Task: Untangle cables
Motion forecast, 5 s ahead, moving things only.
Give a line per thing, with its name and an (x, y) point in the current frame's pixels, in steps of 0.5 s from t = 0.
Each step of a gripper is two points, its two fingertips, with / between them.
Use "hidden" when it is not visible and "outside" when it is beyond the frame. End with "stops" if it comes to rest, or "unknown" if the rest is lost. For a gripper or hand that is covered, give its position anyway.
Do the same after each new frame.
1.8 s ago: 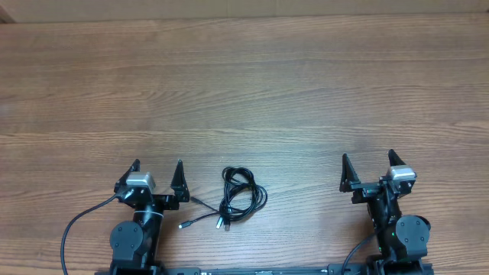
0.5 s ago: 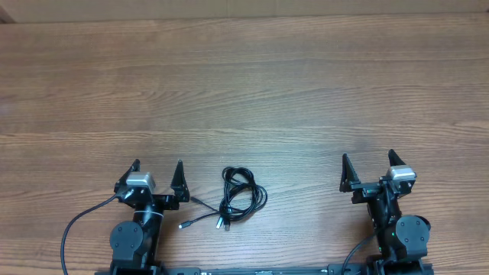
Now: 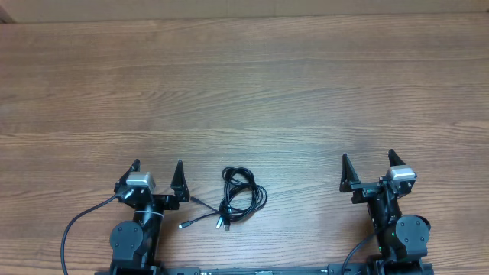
robot's left gripper: (141, 160)/(180, 161) (141, 160)/(180, 161) (141, 160)/(180, 161) (141, 160)/(180, 161) (141, 160)/(180, 161) (142, 160)/(181, 162) (142, 166)/(181, 166) (141, 168)/(180, 168) (140, 167)/(180, 167) (143, 163)/(182, 162) (156, 155)/(192, 157)

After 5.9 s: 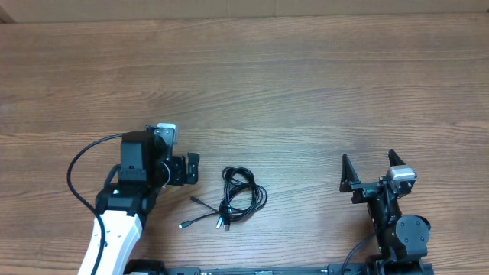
robot's left gripper: (163, 154)/(199, 158) (187, 160)/(221, 172) (179, 155)/(216, 166) (175, 157)/(213, 166) (176, 157)/(214, 166) (176, 157)/(214, 166) (176, 155)/(214, 164) (177, 153)/(214, 162) (178, 154)/(215, 163) (182, 164)/(219, 169) (189, 170)/(224, 178)

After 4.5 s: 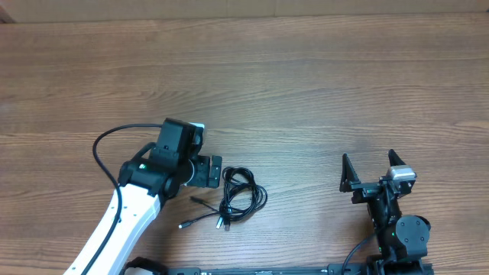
tangled black cable bundle: (238, 199) (238, 199) (238, 199) (238, 199) (238, 193) (236, 183) (234, 170) (228, 144) (226, 147) (229, 149) (224, 151)
robot's left gripper: (182, 164)/(219, 169) (189, 170)/(224, 178) (202, 167)/(231, 184) (212, 181)/(240, 198) (228, 182)/(240, 189) (228, 185)/(228, 186) (228, 161)/(228, 161) (215, 146)/(215, 146) (216, 153)/(216, 153) (221, 155)/(222, 155) (217, 153)/(217, 153)
robot's right gripper: (347, 155)/(388, 151) (347, 155)/(388, 151) (347, 155)/(388, 151) (347, 155)/(388, 151) (347, 155)/(388, 151) (347, 155)/(388, 151) (347, 155)/(388, 151) (347, 155)/(388, 151) (347, 155)/(388, 151) (334, 161)/(365, 153) (333, 172)/(364, 159)

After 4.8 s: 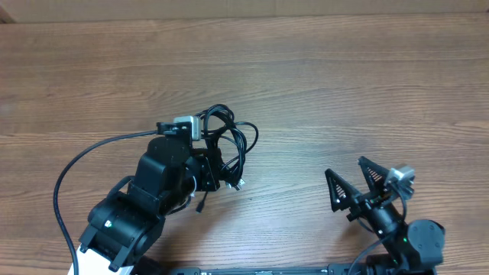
tangled black cable bundle: (225, 150) (222, 152) (231, 143) (245, 146) (264, 157) (284, 168) (296, 174) (297, 172) (294, 179) (293, 190) (290, 185)
robot's left gripper: (218, 152)/(218, 152) (216, 154)/(217, 154) (222, 144)/(222, 145) (232, 146)/(232, 146) (258, 155)/(258, 155) (282, 167)/(283, 168) (280, 158)/(287, 177) (270, 149)/(293, 189) (258, 147)/(279, 185) (271, 156)/(282, 201) (284, 180)/(284, 181)
robot's right gripper: (329, 170)/(358, 159) (327, 167)/(358, 155) (304, 173)/(324, 151) (304, 190)/(310, 154) (304, 193)/(309, 156) (306, 177)/(308, 164) (305, 165)/(305, 165) (305, 168)/(305, 168) (304, 170)/(304, 170) (304, 187)/(304, 187) (305, 189)/(305, 189)

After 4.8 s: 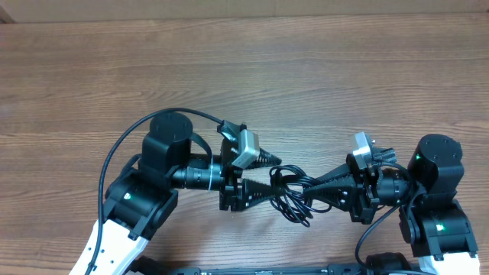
tangled black cable bundle: (294, 194) (283, 170) (270, 147) (254, 130) (259, 132) (266, 138) (273, 144) (276, 146) (277, 145) (288, 151) (299, 154)
robot's left gripper: (281, 167)/(284, 192) (285, 178)/(285, 178) (256, 129)/(256, 129) (239, 113)/(239, 113) (241, 113)/(241, 113) (254, 123)/(254, 123) (266, 132)/(266, 132) (261, 126)/(261, 126) (264, 127)/(264, 127) (278, 137)/(278, 137) (287, 146)/(287, 146)
robot's right gripper: (305, 189)/(305, 189) (305, 195)/(303, 175) (303, 163)/(315, 147) (303, 163)/(314, 158) (303, 160)/(317, 156) (310, 142)/(329, 134) (313, 141)/(333, 132) (312, 150)/(336, 142) (309, 150)/(331, 134) (313, 144)/(336, 130) (314, 138)/(338, 123)

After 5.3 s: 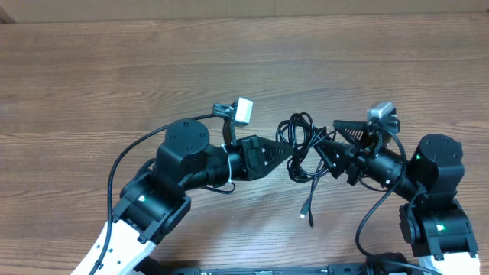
tangled black cable bundle: (306, 154) (301, 158) (293, 157) (286, 158) (279, 160) (281, 160) (282, 162) (284, 161) (285, 160) (285, 160) (282, 163)
robot's left gripper: (293, 150)/(293, 150) (288, 143)/(288, 143) (270, 135)/(270, 135) (269, 135)/(269, 135) (275, 138)/(275, 138) (276, 140)/(276, 140) (278, 141)/(278, 141) (279, 136)/(279, 136) (279, 135)/(279, 135) (289, 137)/(289, 137) (289, 135)/(289, 135)
robot's right gripper: (313, 140)/(331, 125) (315, 142)/(316, 141) (308, 157)/(308, 157) (305, 171)/(305, 166) (303, 178)/(308, 155) (302, 175)/(313, 145) (303, 180)/(308, 157) (303, 182)/(306, 165) (304, 192)/(304, 172) (299, 195)/(297, 172) (285, 187)/(285, 187)

